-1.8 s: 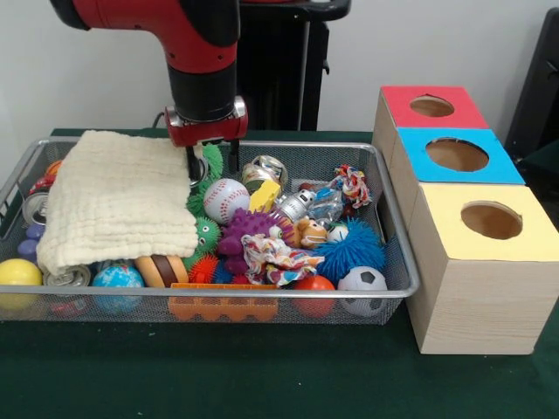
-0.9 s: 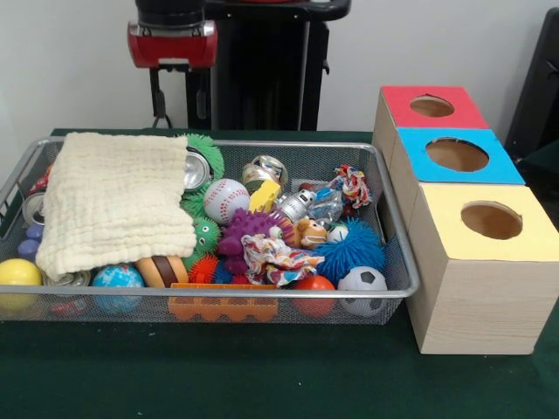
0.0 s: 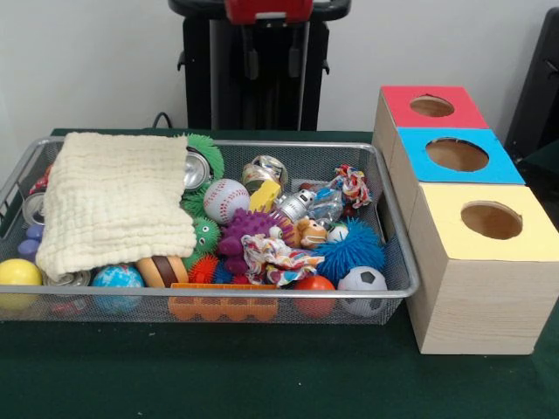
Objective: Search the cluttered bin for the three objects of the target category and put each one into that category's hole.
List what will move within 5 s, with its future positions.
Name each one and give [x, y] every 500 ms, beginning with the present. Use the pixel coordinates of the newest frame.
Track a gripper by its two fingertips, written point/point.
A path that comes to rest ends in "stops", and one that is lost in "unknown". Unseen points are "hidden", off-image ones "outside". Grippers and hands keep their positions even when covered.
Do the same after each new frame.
gripper: [302, 70]/[271, 72] [323, 77]/[293, 77] [307, 110]/[277, 109] [300, 133]/[271, 132] [307, 141]/[280, 140] [319, 158]/[293, 157] [319, 170]/[293, 168] [321, 181]/[295, 178] [326, 184]/[300, 180] [331, 166]/[305, 162] [338, 147]/[311, 143]

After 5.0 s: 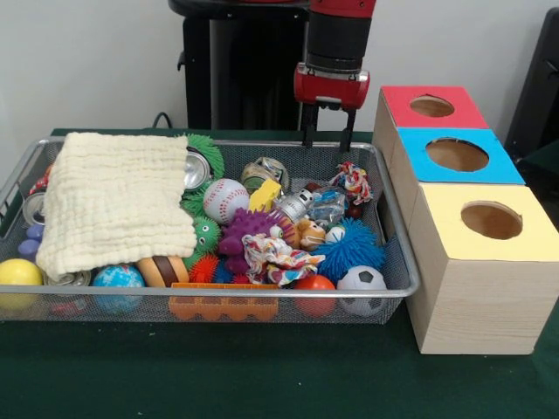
gripper: [338, 147]/[311, 143] [343, 162]/[316, 159] [344, 179]/[315, 175] [340, 205]/[312, 201] [333, 222]/[306, 218] [333, 230]/[305, 228] [339, 226]/[310, 224] [343, 203]/[313, 201] [344, 200]/[313, 198] [344, 202]/[315, 200] [344, 195]/[316, 194]

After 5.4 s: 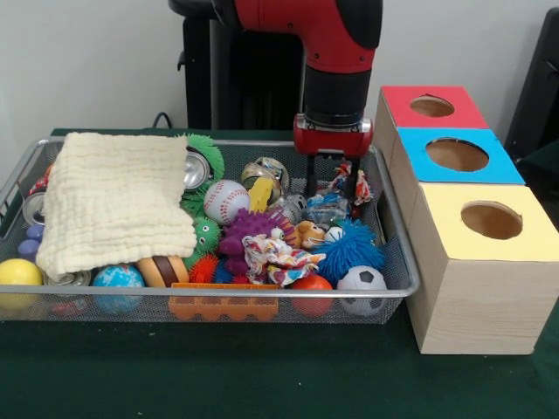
gripper: [342, 194]/[314, 193] [340, 195]/[312, 194] [341, 203]/[314, 202] [340, 205]/[313, 204] [329, 205]/[323, 205] [326, 205]/[326, 205] [333, 205]/[323, 205] [342, 205]/[316, 205] [347, 198]/[320, 198] [365, 160]/[336, 159] [372, 159]/[344, 156]

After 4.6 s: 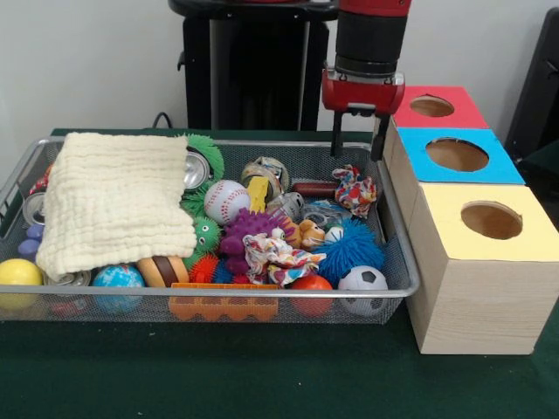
gripper: [369, 156]/[340, 154] [371, 162]/[343, 159] [353, 179]/[326, 175] [334, 190]/[306, 186] [336, 180]/[308, 176] [341, 170]/[314, 166] [338, 158]/[312, 155] [330, 164]/[304, 161] [321, 177]/[294, 173] [321, 193]/[293, 190] [329, 203]/[301, 200]

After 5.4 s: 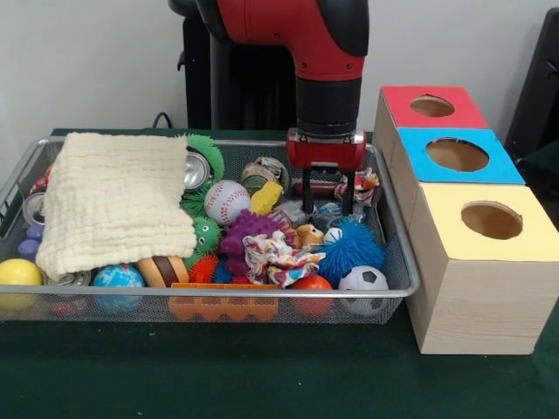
yellow toy banana: hidden hidden hidden hidden hidden [351, 249] [351, 249] [354, 242] [358, 225] [360, 205] [351, 193]
small crumpled multicoloured wrapper: [357, 187] [356, 189] [354, 190] [350, 189] [346, 189] stops
gripper: [339, 211]/[310, 210] [340, 217]/[312, 216] [344, 218]/[315, 218] [351, 224]/[322, 226] [356, 233]/[328, 236] [350, 237]/[338, 239] [353, 238]/[340, 240] [357, 235]/[344, 236] [360, 214]/[350, 216] [365, 188]/[356, 190] [362, 176]/[352, 178]

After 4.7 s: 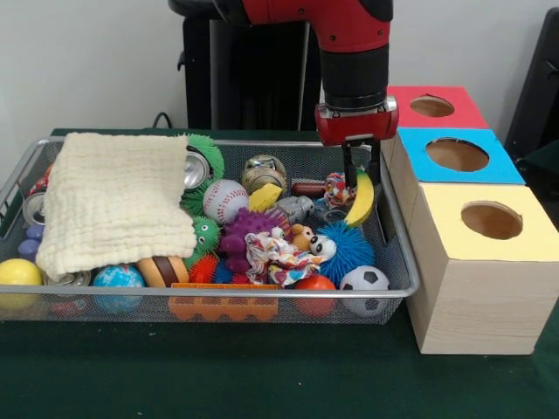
yellow toy banana: [361, 198] [345, 190] [250, 180] [190, 174] [198, 187] stops
white baseball: [225, 202] [225, 202] [187, 185] [158, 172] [166, 186] stops
gripper: [365, 181]/[355, 183] [339, 174]/[329, 175] [237, 167]/[227, 167] [209, 156]/[187, 158] [226, 156]/[198, 159] [235, 155]/[207, 159] [303, 143]/[277, 149] [339, 128]/[314, 134] [342, 134]/[318, 139] [332, 143]/[309, 146] [327, 145]/[305, 148]

